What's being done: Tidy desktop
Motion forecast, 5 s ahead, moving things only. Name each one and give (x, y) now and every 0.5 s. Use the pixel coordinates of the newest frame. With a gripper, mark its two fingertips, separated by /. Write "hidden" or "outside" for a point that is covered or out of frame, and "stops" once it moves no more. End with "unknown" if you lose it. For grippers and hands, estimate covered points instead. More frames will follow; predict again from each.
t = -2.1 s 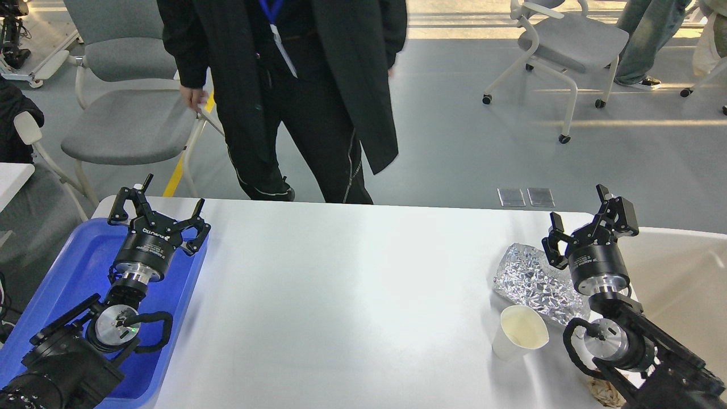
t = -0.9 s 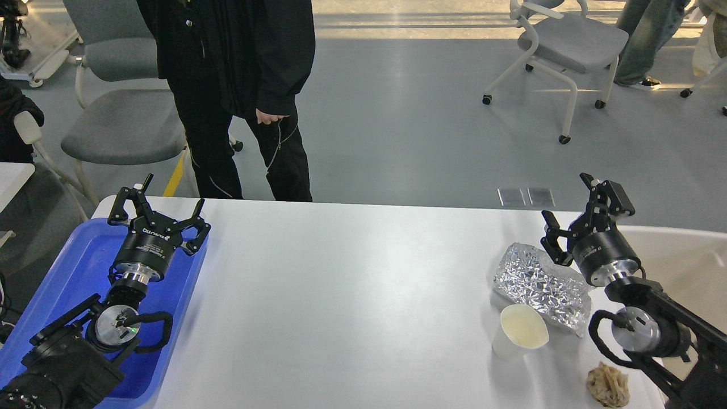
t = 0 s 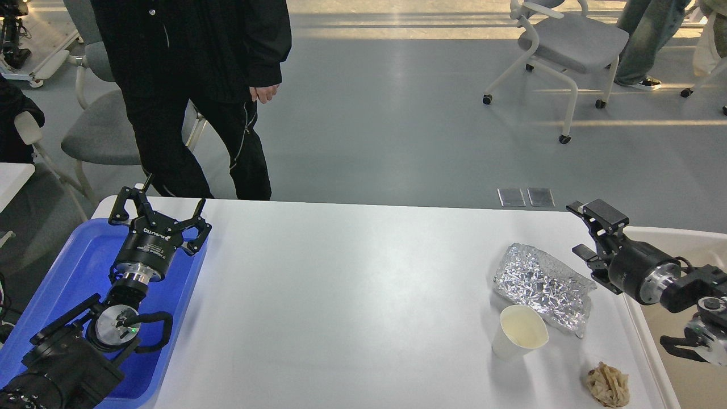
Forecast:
white paper cup: (519, 333) (519, 333) (519, 333) (519, 333) (519, 333) (518, 333) (517, 327) (537, 297) (570, 256) (604, 236) (660, 225)
robot's right gripper: (575, 197)/(575, 236) (563, 237)/(593, 255) (539, 296)/(574, 291) (518, 313)/(552, 302) (505, 313)/(538, 299) (512, 314)/(515, 313) (519, 309)/(519, 309) (534, 283)/(534, 283) (569, 229)/(569, 229) (592, 214)/(592, 214) (672, 200)/(672, 200)

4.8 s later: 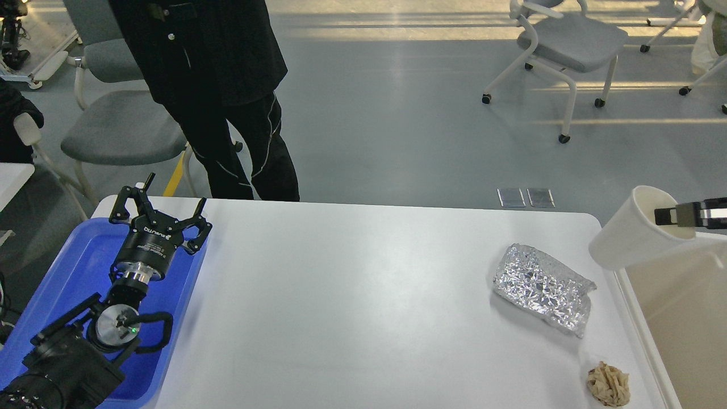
white paper cup: (638, 229) (707, 217) (725, 235) hidden (725, 281) (723, 299) (721, 319) hidden hidden hidden hidden
robot's right gripper: (641, 205)/(641, 205) outside outside outside outside outside outside outside outside/(719, 316) (669, 218)/(638, 255) (660, 185)/(619, 217)

